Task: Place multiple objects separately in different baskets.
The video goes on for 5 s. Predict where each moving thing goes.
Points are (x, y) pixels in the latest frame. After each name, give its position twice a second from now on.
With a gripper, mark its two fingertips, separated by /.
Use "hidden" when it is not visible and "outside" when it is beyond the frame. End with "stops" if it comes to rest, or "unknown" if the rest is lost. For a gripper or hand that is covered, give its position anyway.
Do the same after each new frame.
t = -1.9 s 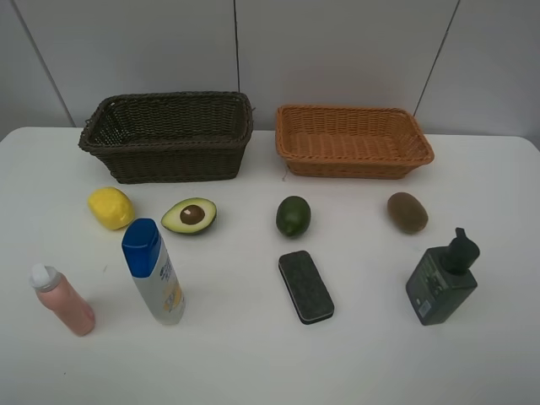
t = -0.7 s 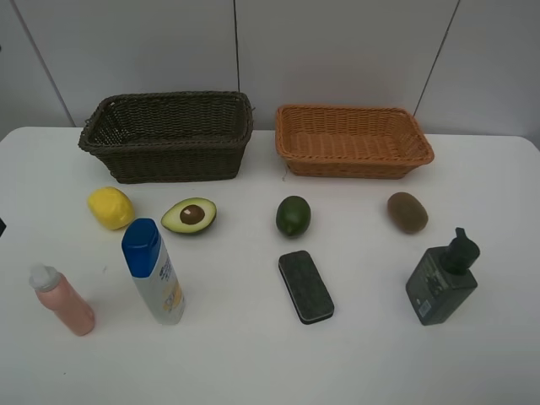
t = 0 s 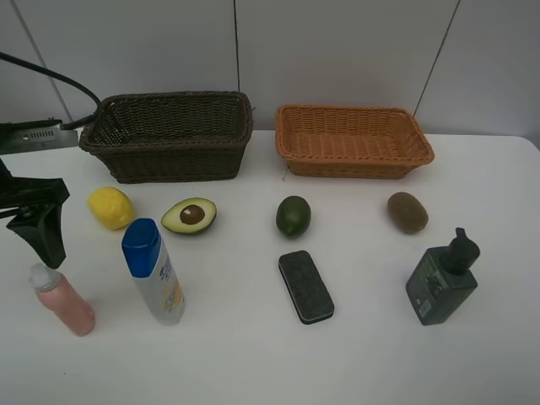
pink bottle with white cap: (64, 301) (64, 301) (64, 301) (60, 306) (59, 289) (86, 208) (121, 108) (126, 120) (124, 141) stops
left gripper: (0, 277)/(57, 268) (11, 287)/(73, 278) (22, 298)/(90, 288) (35, 294)/(79, 293) (39, 274)/(75, 276) (66, 191)/(98, 195) (101, 89)/(129, 96) (108, 77)/(147, 76) (103, 93)/(158, 84) (97, 110)/(167, 93) (69, 200)/(150, 195)

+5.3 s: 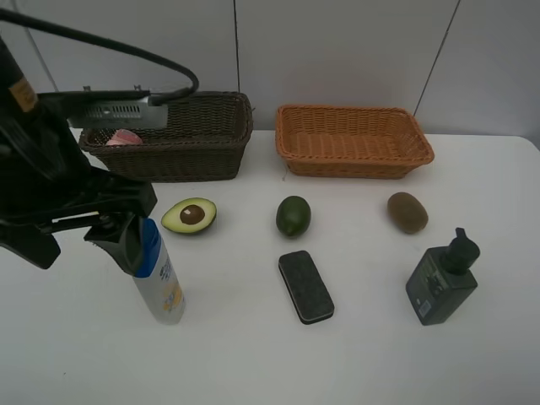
white shampoo bottle with blue cap: (154, 272) (154, 272) (152, 272) (155, 168) (161, 89) (155, 121) (144, 134) stops
left gripper: (48, 268)/(135, 274) (106, 275)/(174, 280) (129, 275)/(166, 279) (131, 165)/(168, 166) (139, 83)/(170, 81) (132, 91)/(177, 88) (117, 63)/(174, 52) (36, 173)/(99, 162) (16, 243)/(83, 233) (48, 234)/(109, 219) (68, 224)/(121, 207)

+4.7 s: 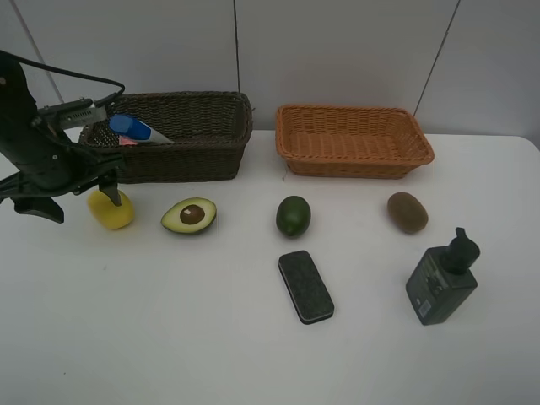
yellow lemon: (111, 208) (110, 208) (109, 208) (108, 208) (156, 153) (206, 95) (256, 38) (324, 83) (364, 133) (380, 136) (382, 138)
left gripper: (62, 223)/(118, 206) (71, 224)/(123, 208) (80, 226)/(127, 209) (90, 227)/(131, 211) (138, 172)/(179, 157) (188, 114)/(228, 102) (237, 56)/(278, 46) (308, 101)/(338, 99) (306, 103)/(344, 106) (263, 89)/(314, 99) (199, 136)/(245, 160)

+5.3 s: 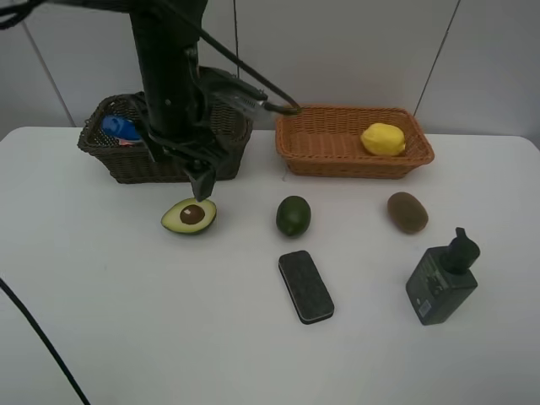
avocado half: (190, 216) (190, 216) (190, 217) (195, 210) (239, 157) (313, 99) (322, 131) (322, 124) stops
left gripper: (159, 167)/(201, 201) (166, 188)/(201, 223) (171, 204)/(202, 237) (179, 205)/(208, 236) (223, 154)/(256, 175) (295, 90)/(336, 97) (293, 96)/(336, 100) (230, 68)/(281, 68) (103, 53)/(163, 52) outside outside

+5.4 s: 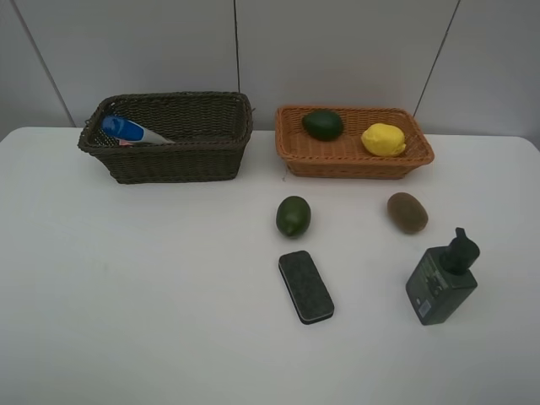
brown kiwi: (408, 213) (408, 213) (408, 213) (408, 213) (408, 213) (408, 213) (408, 213) (405, 165) (379, 135) (351, 144) (352, 149)
right gripper: outside outside outside (509, 179)/(533, 179) (430, 184)/(491, 182) (390, 205)/(440, 199) (386, 226)/(427, 218) (388, 175)/(422, 168) (361, 133)/(400, 129) (334, 124)/(379, 125) (315, 148)/(369, 151)

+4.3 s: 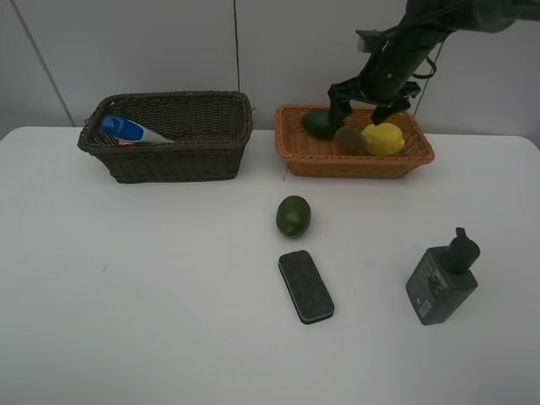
whole green lime: (294, 216) (294, 216) (294, 216) (294, 216) (296, 216) (299, 178) (298, 125) (317, 144) (321, 148) stops
right gripper: (333, 127)/(375, 124) (335, 119)/(385, 126) (274, 206)/(336, 201) (267, 218)/(324, 210) (271, 225)/(317, 215) (277, 190)/(319, 176) (278, 138)/(318, 123) (296, 142)/(335, 137) (321, 116)/(372, 111) (366, 138)/(431, 123) (413, 235)/(489, 221)

